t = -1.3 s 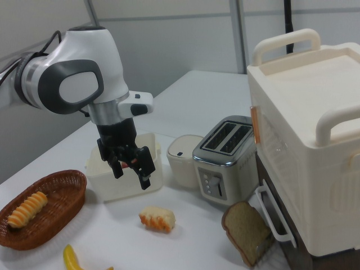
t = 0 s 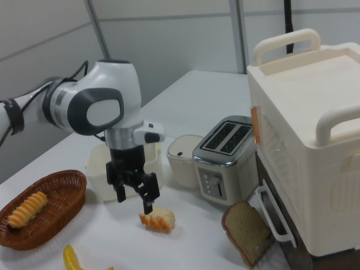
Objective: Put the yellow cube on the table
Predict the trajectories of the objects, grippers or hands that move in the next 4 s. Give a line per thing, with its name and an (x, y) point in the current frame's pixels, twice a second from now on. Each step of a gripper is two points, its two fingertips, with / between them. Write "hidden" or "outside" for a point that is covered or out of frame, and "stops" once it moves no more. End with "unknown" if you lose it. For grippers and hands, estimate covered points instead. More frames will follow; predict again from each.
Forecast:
gripper: (148, 212)/(124, 201) (151, 216)/(126, 206) (170, 223)/(143, 213) outside/(182, 266) outside outside outside (143, 239)/(128, 235) (119, 232)/(99, 228)

